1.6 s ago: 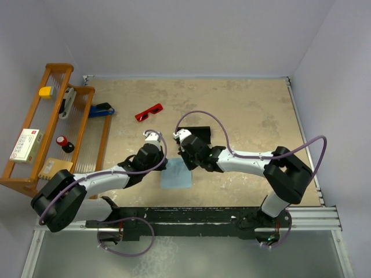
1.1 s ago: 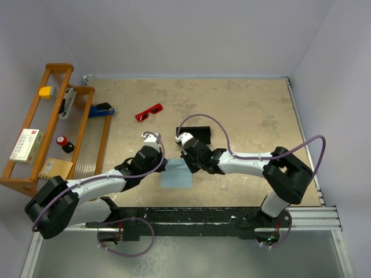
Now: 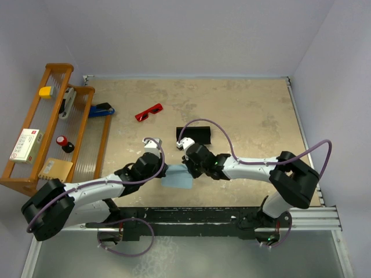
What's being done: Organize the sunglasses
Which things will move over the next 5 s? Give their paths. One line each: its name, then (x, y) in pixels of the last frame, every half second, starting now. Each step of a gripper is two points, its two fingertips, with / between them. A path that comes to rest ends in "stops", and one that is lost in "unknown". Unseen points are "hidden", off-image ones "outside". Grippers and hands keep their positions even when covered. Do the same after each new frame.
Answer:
robot's left gripper: (167, 166)/(168, 166) (167, 167)/(168, 167) (165, 169)/(166, 170) (165, 171)/(166, 171) (165, 172)/(166, 173) (166, 174)/(166, 174) (166, 174)/(167, 174) (165, 177)/(166, 177) stops
robot's right gripper: (188, 171)/(189, 170) (187, 173)/(187, 173) (188, 176)/(189, 175) (188, 178)/(188, 178) (187, 180)/(188, 179) (186, 183)/(187, 182) (186, 186)/(188, 184) (186, 187)/(188, 185) (186, 188)/(188, 185) (187, 188)/(189, 185) (189, 186)/(189, 186)

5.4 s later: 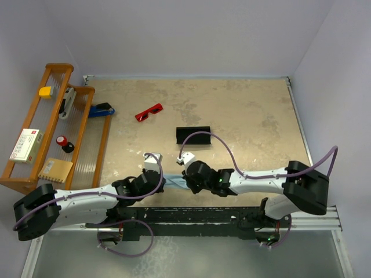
robot's right gripper: (187, 185)/(187, 185) (185, 186)/(185, 186) (184, 186)/(184, 186) (184, 186)/(184, 186) (184, 186)/(184, 186) (183, 186)/(184, 186) (183, 186)/(184, 186) (187, 188)/(188, 187) (188, 187)/(189, 187) (194, 186)/(195, 185) (195, 183)/(197, 182)

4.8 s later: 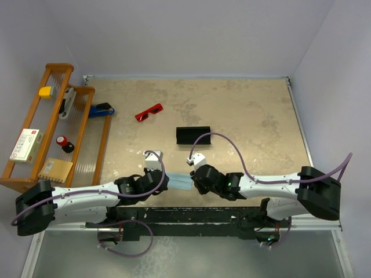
light blue cleaning cloth: (177, 181) (178, 181) (178, 181) (178, 181) (179, 181) (179, 181) (181, 182) (183, 183) stops
robot's left gripper: (166, 178)/(168, 178) (157, 177)/(164, 177) (156, 180)/(163, 180) (158, 182)/(165, 182) (161, 181)/(167, 182) (164, 183)/(167, 183) (169, 184)/(170, 184) (174, 185)/(175, 185) (176, 186)/(177, 186) stops

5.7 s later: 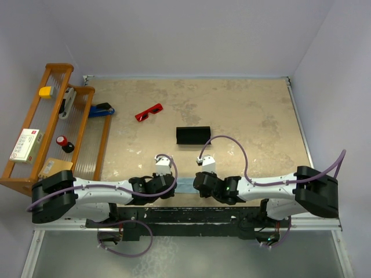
light blue cleaning cloth: (185, 185) (185, 185) (185, 185) (184, 185) (185, 185) (189, 182) (192, 174) (196, 164) (195, 148) (194, 135) (193, 128)
robot's left gripper: (173, 187)/(174, 187) (174, 187)/(175, 187) (174, 187)/(175, 187) (175, 187)/(175, 187) (175, 187)/(176, 187) (181, 182)/(181, 182) (182, 175)/(183, 175) (184, 159)/(185, 159) (185, 145)/(186, 145) (184, 131)/(185, 131) (183, 126)/(184, 126)
robot's right gripper: (199, 188)/(203, 186) (197, 188)/(201, 186) (196, 189)/(199, 188) (197, 189)/(197, 189) (198, 189)/(198, 189) (203, 186)/(203, 186) (208, 173)/(208, 173) (205, 161)/(205, 161) (205, 145)/(205, 145) (202, 130)/(202, 130) (202, 124)/(202, 124)

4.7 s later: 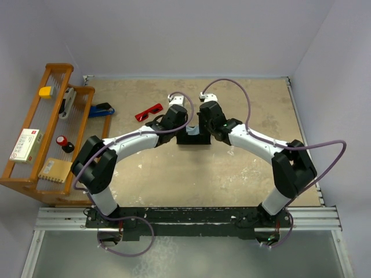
robot's right gripper: (202, 127)/(202, 127) (202, 123)/(202, 123) (202, 124)/(202, 124) (203, 131)/(203, 131) stops

